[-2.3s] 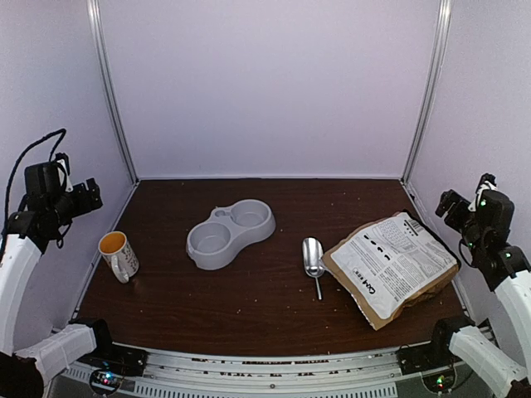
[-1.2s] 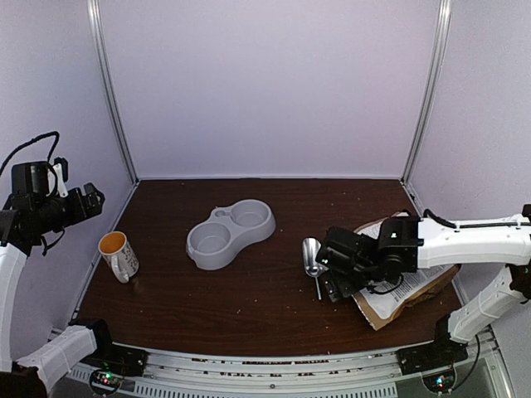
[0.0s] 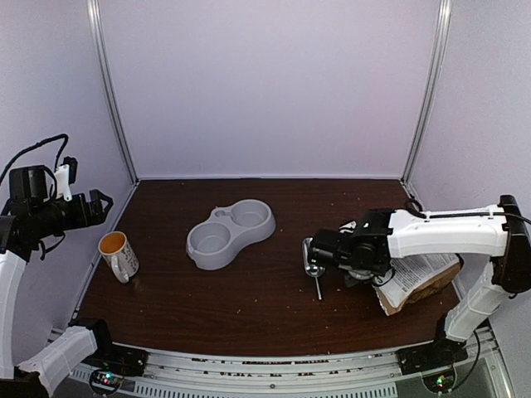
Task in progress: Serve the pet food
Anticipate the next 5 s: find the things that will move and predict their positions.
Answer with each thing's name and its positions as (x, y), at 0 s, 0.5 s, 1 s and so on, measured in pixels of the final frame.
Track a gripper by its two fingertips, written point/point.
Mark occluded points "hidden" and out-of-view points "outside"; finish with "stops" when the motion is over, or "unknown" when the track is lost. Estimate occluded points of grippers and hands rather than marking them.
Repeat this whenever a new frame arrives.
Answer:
brown and white pet food bag: (398, 265) (360, 257) (343, 255) (342, 255) (337, 256) (306, 254) (300, 255) stops
metal scoop: (314, 263) (312, 263) (297, 267) (298, 267) (297, 266) (265, 272) (259, 272) stops
robot's left gripper: (84, 207)/(112, 202) (83, 196)/(111, 193) (123, 184)/(146, 186) (227, 153)/(253, 159) (228, 150)/(254, 153) (216, 147)/(240, 148) (241, 164)/(267, 166) (258, 175)/(283, 174) (261, 176)/(283, 173) (259, 177)/(281, 174) (255, 177)/(278, 174)
robot's right gripper: (364, 265)/(364, 265) (330, 219)/(330, 219) (328, 201)/(328, 201) (344, 201)/(344, 201) (327, 201)/(327, 201) (297, 197)/(297, 197) (319, 184)/(324, 187) (339, 163)/(352, 168) (312, 172)/(320, 173) (308, 175)/(311, 175) (304, 176)/(308, 176)

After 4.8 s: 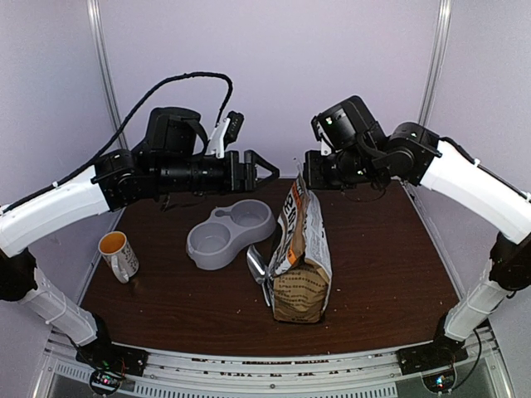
robot's left gripper: (256, 176)/(278, 173) (255, 177)/(278, 174) (255, 180)/(277, 177) (256, 179)/(275, 176) (255, 180)/(275, 177) (254, 179)/(273, 176) (253, 178)/(273, 175) (253, 178)/(273, 175) (256, 176)/(276, 173) (285, 170)/(303, 167) (293, 177)/(307, 174)
robot's right gripper: (305, 175)/(308, 175) (303, 177)/(310, 177) (301, 177)/(311, 177) (303, 163)/(315, 163) (300, 171)/(309, 170) (301, 169)/(309, 168) (302, 168)/(308, 167) (303, 170)/(307, 169) (307, 171)/(307, 171) (313, 173)/(313, 173) (307, 171)/(307, 171)

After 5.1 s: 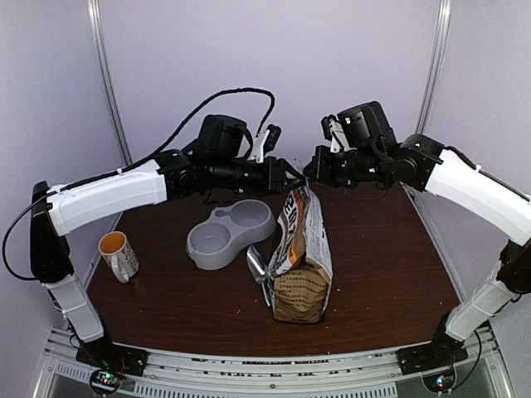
robot's left gripper: (292, 184)/(304, 181) (290, 189)/(302, 187) (292, 175)/(304, 172) (299, 186)/(308, 184) (302, 186)/(306, 185) (309, 187)/(309, 187) (310, 187)/(310, 187) (310, 187)/(310, 187) (308, 188)/(308, 188) (288, 178)/(294, 176) (289, 184)/(297, 182)
robot's right gripper: (307, 171)/(307, 171) (307, 171)/(307, 171) (307, 171)/(307, 171) (307, 171)/(307, 171) (307, 172)/(307, 172) (310, 174)/(310, 174) (317, 177)/(324, 177) (314, 183)/(319, 183) (313, 185)/(313, 185) (299, 187)/(299, 187) (302, 185)/(302, 185)

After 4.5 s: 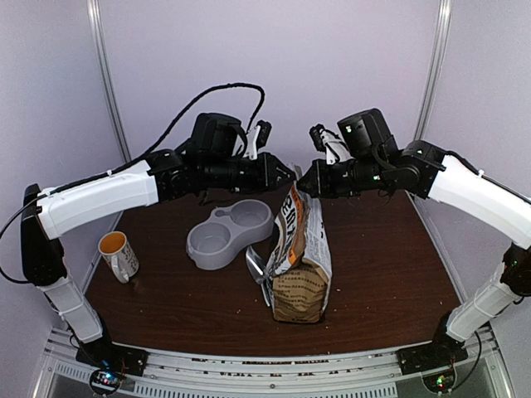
robot's left gripper: (288, 178)/(294, 177) (289, 185)/(297, 183) (292, 179)/(300, 177) (299, 184)/(306, 182) (307, 182)/(307, 182) (306, 181)/(306, 181) (305, 181)/(305, 181) (300, 175)/(300, 175) (291, 182)/(300, 180) (287, 180)/(296, 177) (297, 185)/(303, 183)
robot's right gripper: (298, 187)/(298, 187) (302, 185)/(302, 185) (304, 185)/(304, 185) (307, 187)/(307, 187) (309, 187)/(309, 187) (316, 186)/(316, 186) (317, 186)/(317, 186) (322, 195)/(322, 195) (306, 183)/(306, 183) stops

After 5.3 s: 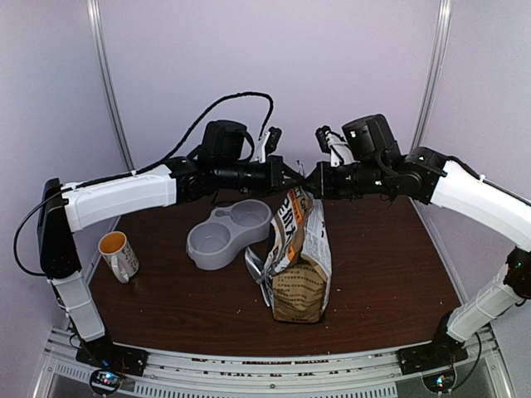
robot's left gripper: (303, 181)/(303, 181) (300, 181)/(300, 181) (293, 181)/(299, 179) (281, 174)/(290, 172) (285, 182)/(298, 180) (288, 182)/(301, 178) (292, 185)/(301, 182) (299, 185)/(304, 182) (303, 183)/(304, 183) (302, 185)/(302, 185) (299, 185)/(299, 185)
robot's right gripper: (305, 185)/(305, 185) (317, 188)/(317, 188) (312, 188)/(313, 188) (306, 187)/(311, 187) (307, 187)/(307, 187) (302, 186)/(302, 186) (304, 187)/(304, 187) (305, 188)/(305, 188) (305, 188)/(305, 188) (308, 189)/(308, 189) (315, 188)/(315, 188)

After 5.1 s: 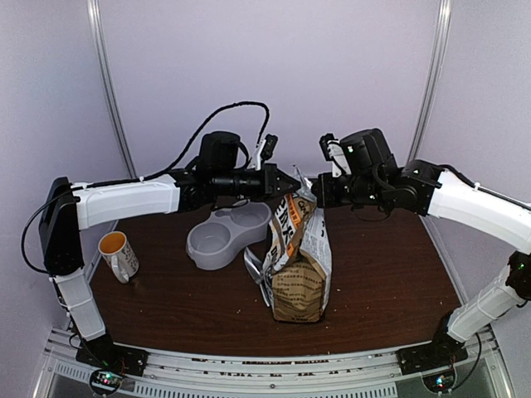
robot's left gripper: (298, 185)/(298, 185) (283, 180)/(283, 180) (268, 174)/(277, 170) (273, 177)/(290, 170) (275, 185)/(292, 179) (272, 188)/(290, 183) (273, 188)/(290, 183) (273, 184)/(291, 178) (275, 197)/(293, 191) (290, 197)/(291, 197) (274, 188)/(274, 188)
robot's right gripper: (315, 189)/(315, 189) (318, 183)/(318, 183) (318, 181)/(320, 181) (314, 183)/(328, 183) (308, 184)/(324, 183) (311, 185)/(318, 184) (318, 198)/(319, 198) (294, 194)/(294, 194) (293, 194)/(293, 194) (301, 193)/(301, 193) (331, 191)/(331, 191)

